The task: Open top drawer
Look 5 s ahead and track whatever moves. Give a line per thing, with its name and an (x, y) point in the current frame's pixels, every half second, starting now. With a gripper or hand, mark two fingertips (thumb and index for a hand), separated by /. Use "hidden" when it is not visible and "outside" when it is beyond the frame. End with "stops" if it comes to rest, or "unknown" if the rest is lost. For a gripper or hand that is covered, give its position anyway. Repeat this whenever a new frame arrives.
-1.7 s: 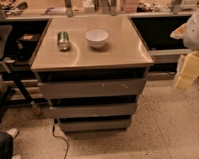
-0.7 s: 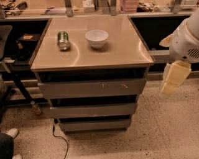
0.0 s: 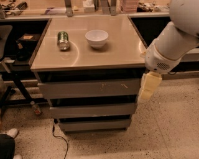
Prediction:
robot gripper with yellow fingers: (142, 102)/(140, 55) (137, 104)/(137, 59) (130, 108)/(131, 67) (122, 111)/(126, 74) (117, 110)/(124, 75) (114, 108)/(121, 76) (112, 106)/(119, 75) (111, 106)/(118, 76) (113, 110)/(119, 78) (113, 115)/(119, 82) (113, 113)/(119, 80)
human hand: outside outside outside outside outside (3, 89)/(0, 91) (5, 88)/(1, 91) (4, 99)/(1, 102) (4, 105)/(0, 108) outside outside

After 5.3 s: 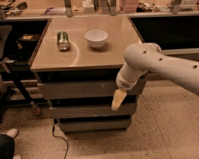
grey top drawer: (92, 81) (92, 81) (92, 81) (92, 82) (92, 83) (92, 85) (92, 89) (93, 100) (92, 102) (92, 103) (92, 105)
robot gripper with yellow fingers: (114, 110)/(120, 77) (114, 109)/(119, 76) (111, 108)/(116, 76) (109, 109)/(114, 78) (109, 113)/(113, 80) (110, 114)/(114, 81) (113, 118)/(118, 84) (122, 129)/(126, 93) (126, 133)/(129, 96) (129, 137)/(132, 98) (132, 139)/(135, 99)

